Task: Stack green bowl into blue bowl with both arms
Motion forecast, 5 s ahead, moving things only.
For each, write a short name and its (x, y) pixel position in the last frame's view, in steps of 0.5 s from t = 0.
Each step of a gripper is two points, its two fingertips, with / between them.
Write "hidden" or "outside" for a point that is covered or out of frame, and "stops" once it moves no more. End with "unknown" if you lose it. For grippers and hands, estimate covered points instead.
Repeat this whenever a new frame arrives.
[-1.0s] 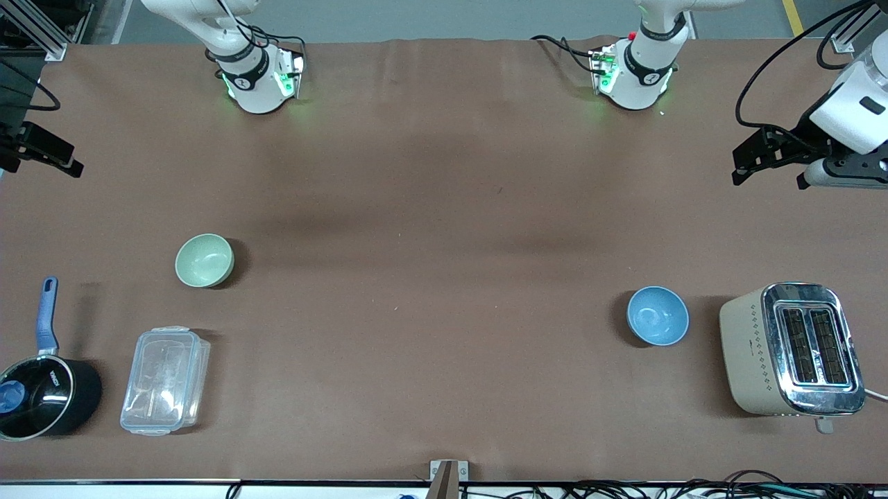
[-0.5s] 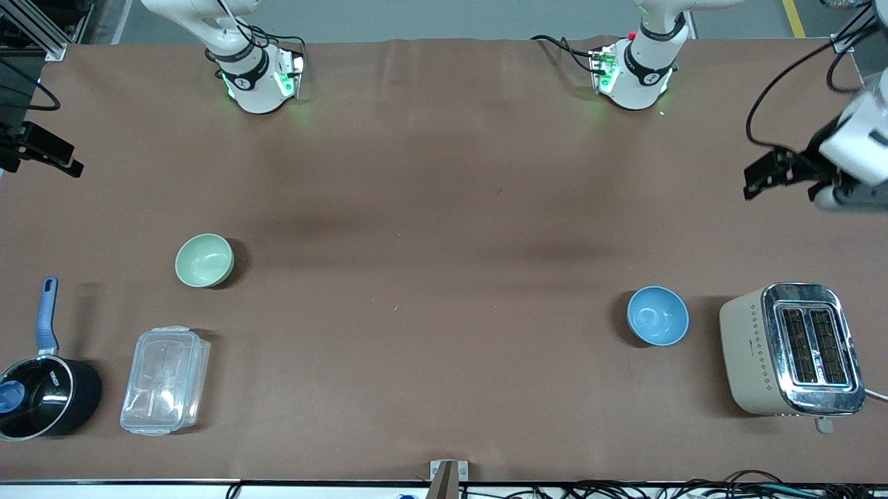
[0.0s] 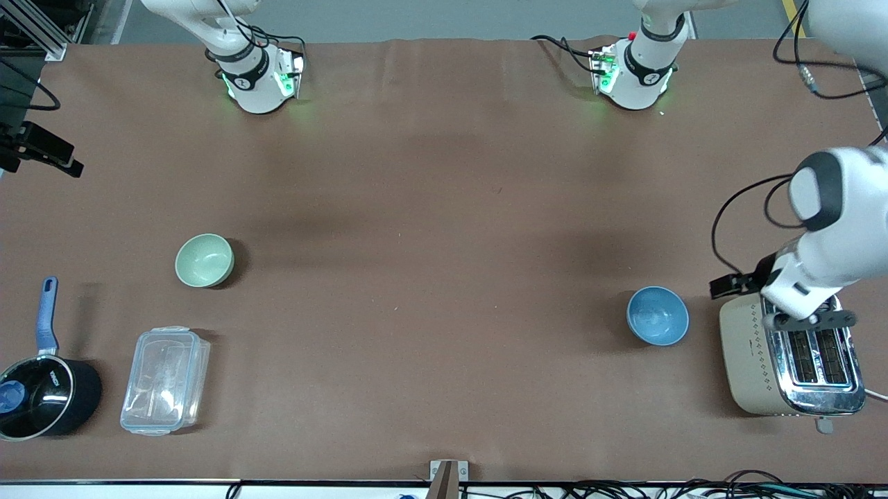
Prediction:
green bowl: (204, 261) (204, 261) (204, 261) (204, 261) (205, 261) (205, 261) (208, 258) (248, 246) (353, 232) (432, 241) (440, 246)
blue bowl: (658, 316) (658, 316) (638, 314) (578, 301) (508, 277) (439, 253) stops
robot's left gripper: (716, 293)/(760, 291) (676, 315)/(702, 313) (674, 319)/(678, 318) (564, 280)/(566, 279) (461, 244)/(463, 244) (472, 274)/(497, 266) (647, 255)/(702, 242) (744, 197)/(810, 195) (733, 157)/(794, 158) (727, 149)/(787, 151) (731, 146)/(791, 149)
robot's right gripper: (20, 167)/(79, 172) (32, 180)/(89, 182) (100, 240)/(145, 240) (149, 256)/(188, 255) (170, 265)/(203, 264) (177, 267)/(193, 266) (179, 261)/(181, 261) (205, 247)/(207, 247) (325, 223)/(327, 223) (403, 235)/(405, 235) (412, 239)/(414, 239)

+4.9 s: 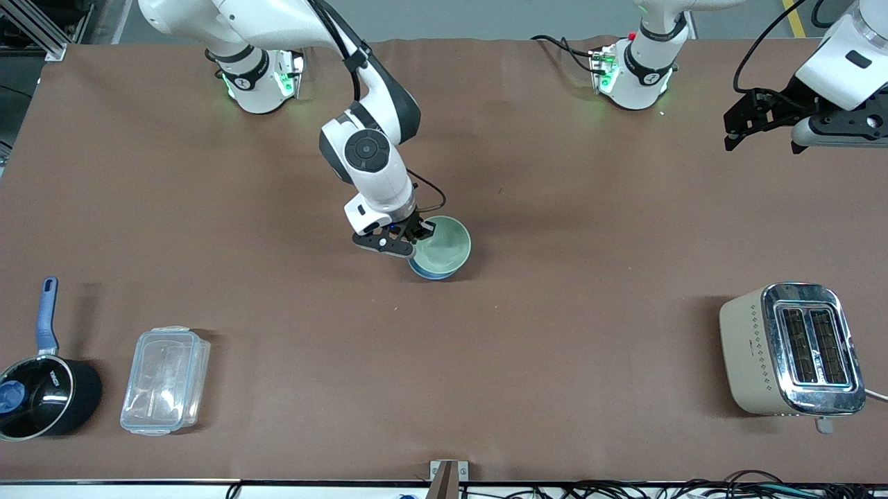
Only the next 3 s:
robot's right gripper: (412, 239)/(414, 239) (408, 239)/(410, 240) (412, 239)/(414, 239) (398, 239)/(420, 244) (305, 228)/(346, 243) (126, 203)/(171, 221) outside/(54, 174)

